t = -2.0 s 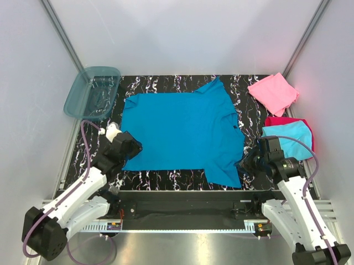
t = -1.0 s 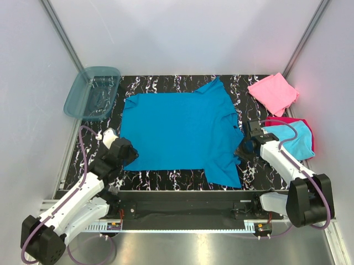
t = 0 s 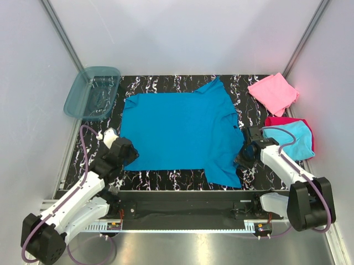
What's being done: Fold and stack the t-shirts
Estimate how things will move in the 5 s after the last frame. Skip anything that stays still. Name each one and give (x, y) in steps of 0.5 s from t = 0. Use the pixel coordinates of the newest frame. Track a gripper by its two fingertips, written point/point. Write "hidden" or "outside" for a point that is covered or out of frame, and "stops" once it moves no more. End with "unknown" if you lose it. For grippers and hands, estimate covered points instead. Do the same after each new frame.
robot's left gripper: (130, 155)/(136, 151) (130, 154)/(136, 150) (131, 152)/(137, 148) (131, 152)/(137, 148) (131, 152)/(137, 148) (132, 156)/(138, 152) (127, 170)/(135, 165) (127, 174)/(134, 168) (126, 172)/(133, 166) (126, 167)/(133, 162) (129, 167)/(135, 161)
robot's right gripper: (234, 165)/(237, 167) (235, 165)/(238, 167) (235, 169)/(237, 171) (236, 173)/(236, 173) (235, 169)/(235, 169) (237, 170)/(237, 170) (232, 164)/(236, 166) (231, 162)/(236, 166) (234, 160)/(240, 165) (241, 159)/(246, 164) (234, 163)/(239, 169)

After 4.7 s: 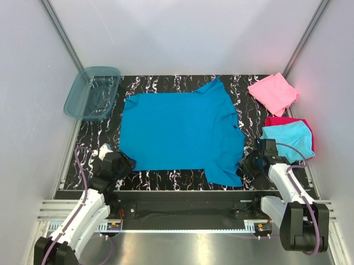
robot's left gripper: (128, 167)/(135, 162) (130, 166)/(134, 162) (132, 166)/(132, 166) (130, 168)/(137, 161) (130, 173)/(138, 165) (129, 176)/(136, 168) (130, 171)/(137, 165) (133, 168)/(133, 168) (131, 168)/(131, 168) (128, 165)/(128, 165) (126, 158)/(126, 158)
robot's right gripper: (236, 165)/(241, 171) (235, 164)/(237, 168) (236, 165)/(236, 165) (237, 163)/(237, 163) (237, 162)/(237, 162) (237, 162)/(237, 162) (237, 160)/(237, 160) (238, 161)/(238, 161) (239, 161)/(239, 161) (240, 157)/(240, 157) (241, 150)/(241, 150)

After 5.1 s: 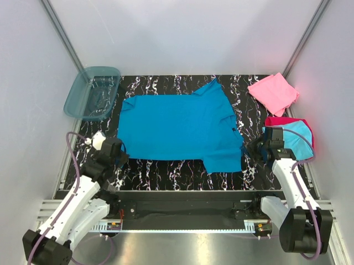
robot's left gripper: (125, 155)/(125, 155) (123, 146)/(123, 146) (125, 141)/(125, 141) (127, 141)/(127, 141) (124, 140)/(130, 135) (127, 139)/(133, 134) (127, 158)/(133, 154) (128, 159)/(135, 154) (129, 153)/(134, 149) (131, 151)/(131, 151) (128, 137)/(128, 137)
robot's right gripper: (241, 148)/(241, 148) (241, 136)/(241, 136) (240, 130)/(240, 130) (239, 127)/(239, 127) (238, 122)/(240, 125) (242, 112)/(243, 115) (241, 125)/(242, 128) (242, 128)/(244, 130) stops

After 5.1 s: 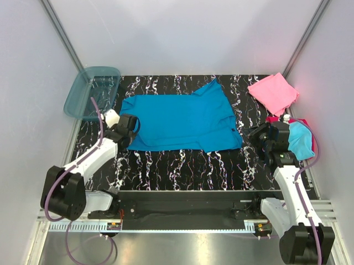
robot's left gripper: (128, 136)/(128, 136) (121, 140)/(121, 140) (119, 138)/(119, 138) (119, 133)/(119, 133) (114, 135)/(122, 129) (149, 135)/(157, 132) (153, 143)/(161, 140) (153, 143)/(160, 140) (154, 139)/(162, 136) (155, 136)/(156, 136) (156, 129)/(156, 129)

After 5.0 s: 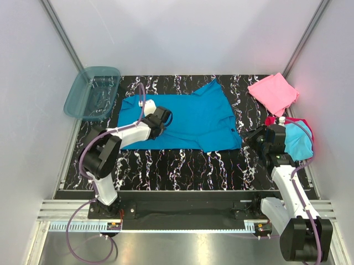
robot's left gripper: (156, 128)/(156, 128) (153, 133)/(159, 131) (152, 136)/(158, 134) (151, 140)/(157, 138) stops
robot's right gripper: (241, 134)/(241, 134) (237, 136)/(238, 138) (222, 144)/(224, 146) (220, 144)/(223, 148) (221, 150)/(225, 154) (219, 144)/(222, 148) (221, 145)/(221, 145) (221, 140)/(221, 140) stops

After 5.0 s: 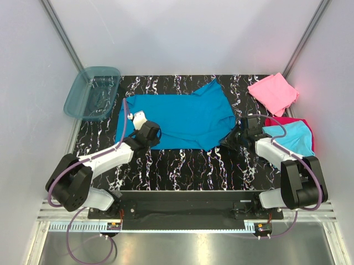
robot's left gripper: (150, 139)/(155, 137) (150, 139)/(155, 137) (150, 139)/(154, 137) (147, 139)/(152, 137) (146, 140)/(151, 138) (143, 108)/(152, 103) (127, 96)/(134, 91) (123, 90)/(130, 86) (122, 101)/(128, 97) (124, 103)/(128, 101) (126, 105)/(127, 104)
robot's right gripper: (220, 142)/(221, 143) (221, 143)/(221, 143) (217, 119)/(217, 119) (213, 115)/(213, 115) (207, 104)/(214, 111) (214, 81)/(222, 89) (238, 81)/(244, 90) (224, 83)/(229, 90) (207, 86)/(212, 93) (204, 87)/(209, 94) (208, 86)/(213, 93)

